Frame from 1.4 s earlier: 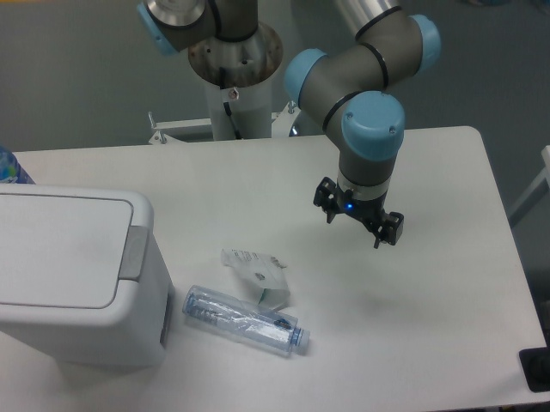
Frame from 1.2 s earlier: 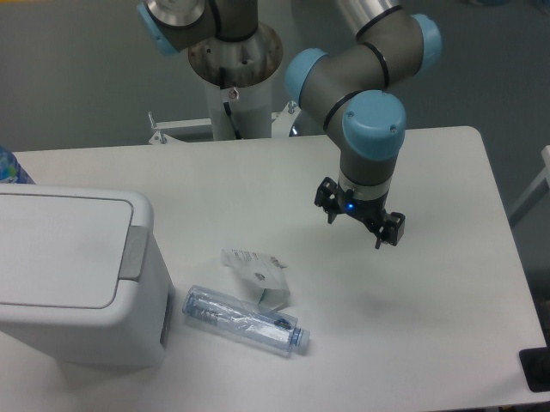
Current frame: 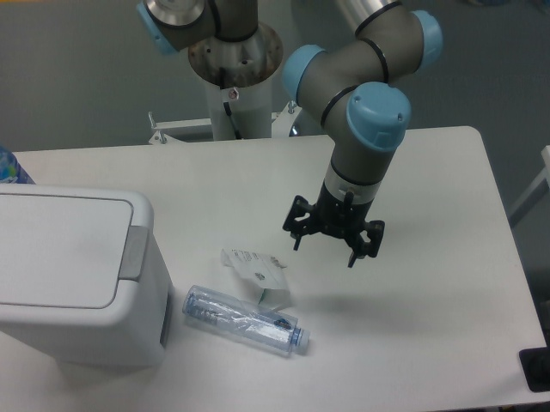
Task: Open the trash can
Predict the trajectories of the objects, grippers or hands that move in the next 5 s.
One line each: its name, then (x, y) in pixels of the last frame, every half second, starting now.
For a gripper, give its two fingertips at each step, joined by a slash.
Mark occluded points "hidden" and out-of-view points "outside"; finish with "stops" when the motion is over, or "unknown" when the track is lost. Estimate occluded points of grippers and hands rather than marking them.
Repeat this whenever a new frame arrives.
gripper: (355, 261)/(305, 246) (315, 270)/(262, 254) (267, 282)/(208, 262) (228, 272)/(166, 250) (213, 277)/(151, 255) (208, 277)/(147, 254) (209, 279)/(149, 256) (213, 280)/(153, 259) (219, 281)/(159, 262) (288, 282)/(227, 267) (405, 271)/(349, 265)

